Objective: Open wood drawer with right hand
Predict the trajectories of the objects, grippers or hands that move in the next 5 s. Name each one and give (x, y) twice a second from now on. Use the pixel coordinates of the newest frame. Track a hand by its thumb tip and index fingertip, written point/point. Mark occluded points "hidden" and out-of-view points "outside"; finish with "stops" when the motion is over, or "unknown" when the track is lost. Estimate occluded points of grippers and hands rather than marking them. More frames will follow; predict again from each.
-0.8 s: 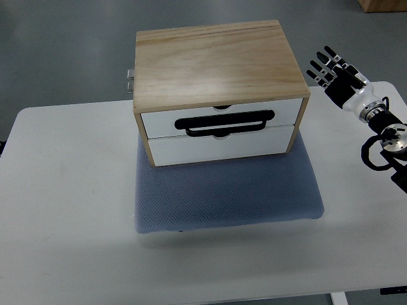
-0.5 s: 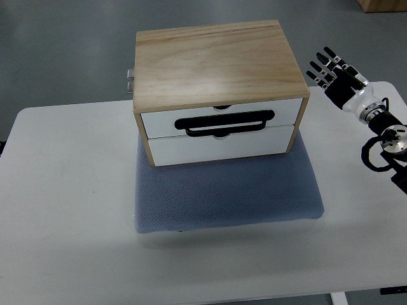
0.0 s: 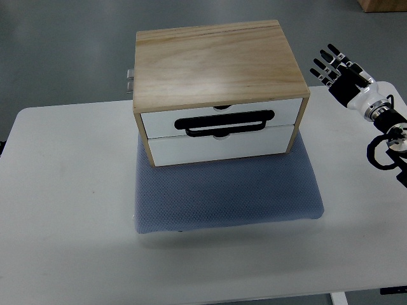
black and white robot hand: (339, 66)/(329, 44) (340, 64)/(339, 39) (340, 61)/(349, 34) (354, 35)/(361, 0) (349, 53)/(337, 1) (295, 107)/(249, 42) (266, 149)/(216, 98) (256, 165)/(206, 120) (258, 162)/(211, 119) (261, 161)/(215, 119) (263, 167)/(219, 126)

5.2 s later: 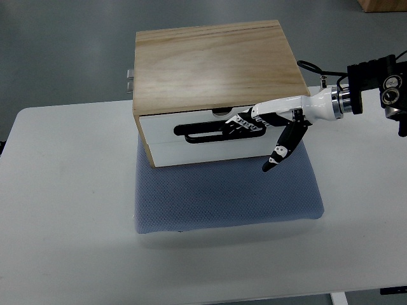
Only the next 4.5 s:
white-front wooden drawer with black handle: (221, 122) (222, 129) (224, 133) (225, 136) stops
black and white robot hand: (263, 170)/(219, 130) (269, 188)/(219, 148) (273, 198)/(220, 157) (277, 204)/(222, 163) (278, 202)/(221, 160) (277, 197)/(219, 155) (281, 161)/(223, 111) (286, 121)/(230, 64) outside (369, 36)/(367, 14)

